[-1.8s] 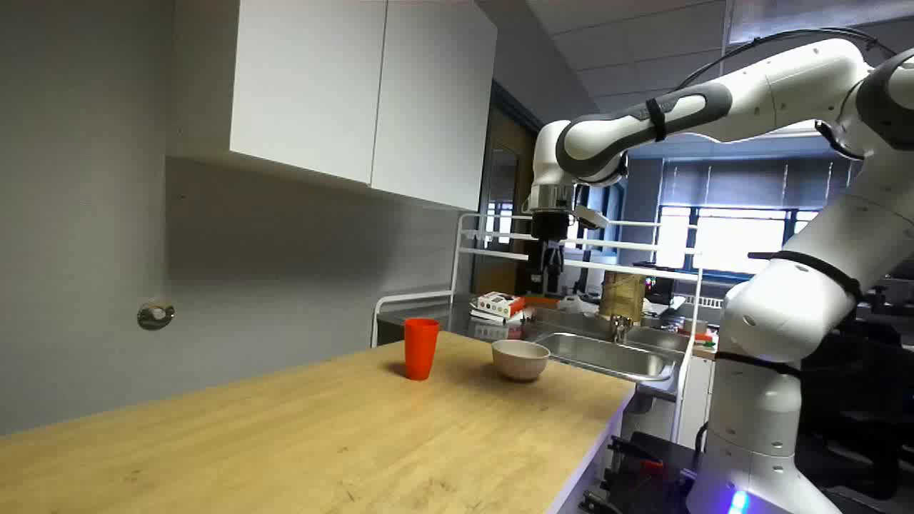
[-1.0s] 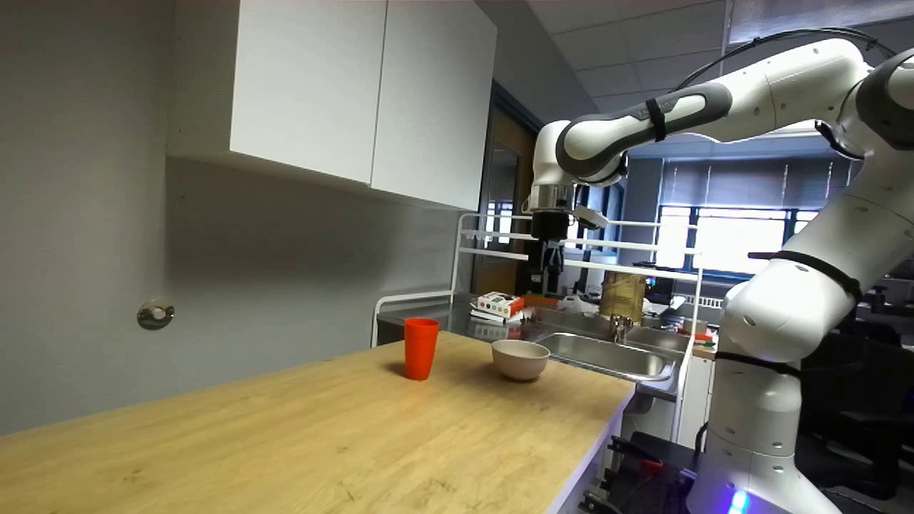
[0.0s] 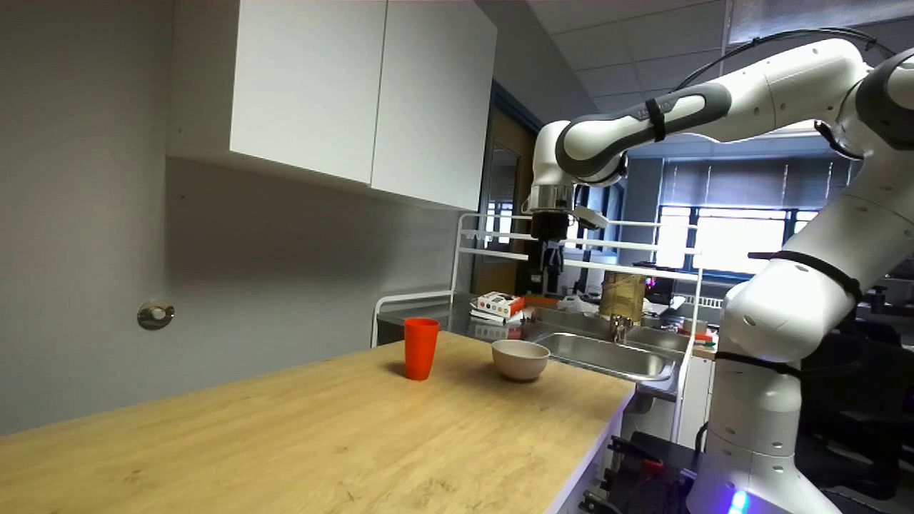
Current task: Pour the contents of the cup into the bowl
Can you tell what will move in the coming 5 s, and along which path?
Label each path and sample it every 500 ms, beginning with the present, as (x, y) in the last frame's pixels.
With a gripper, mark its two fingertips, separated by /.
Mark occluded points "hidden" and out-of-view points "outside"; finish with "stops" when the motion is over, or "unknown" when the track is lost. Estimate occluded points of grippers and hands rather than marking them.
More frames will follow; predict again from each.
gripper: (551, 291)/(537, 293) (534, 288)/(519, 289) (496, 281)/(477, 281) (448, 279)/(421, 276) (408, 282)/(378, 278) (412, 300)/(380, 297) (417, 311)/(385, 308) (417, 322)/(383, 320) (412, 323)/(377, 321) (404, 296)/(369, 291) (415, 310)/(380, 307)

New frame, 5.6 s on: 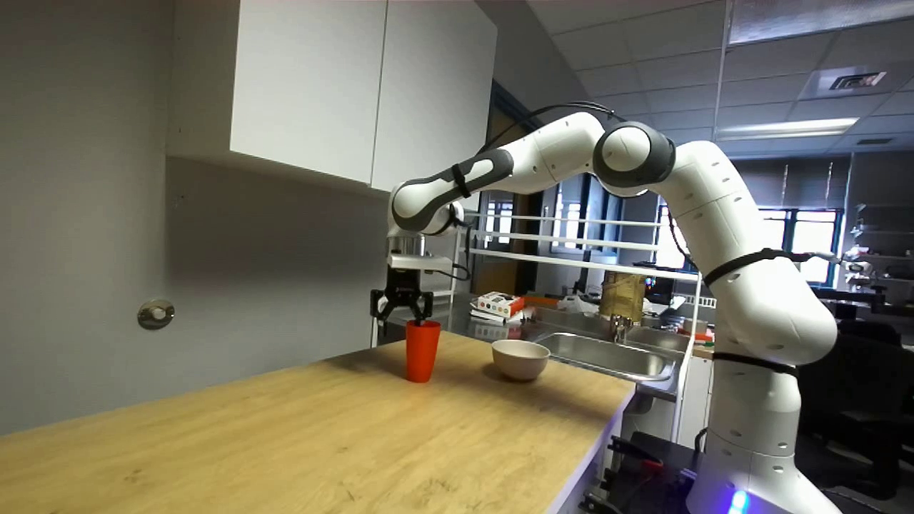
red plastic cup: (421, 350) (424, 343) (426, 336) (429, 330) (444, 330) (459, 330) (471, 328) (475, 322) (479, 315) (482, 311) (483, 307)
gripper: (417, 333)/(386, 334) (406, 344)/(395, 345) (406, 336)/(404, 336) (419, 319)/(417, 319) (440, 313)/(438, 313) (457, 316)/(456, 315) (469, 316)/(468, 314) (476, 310)/(476, 309) (483, 303)/(482, 301) (488, 298)/(488, 297) (490, 293)/(491, 291)

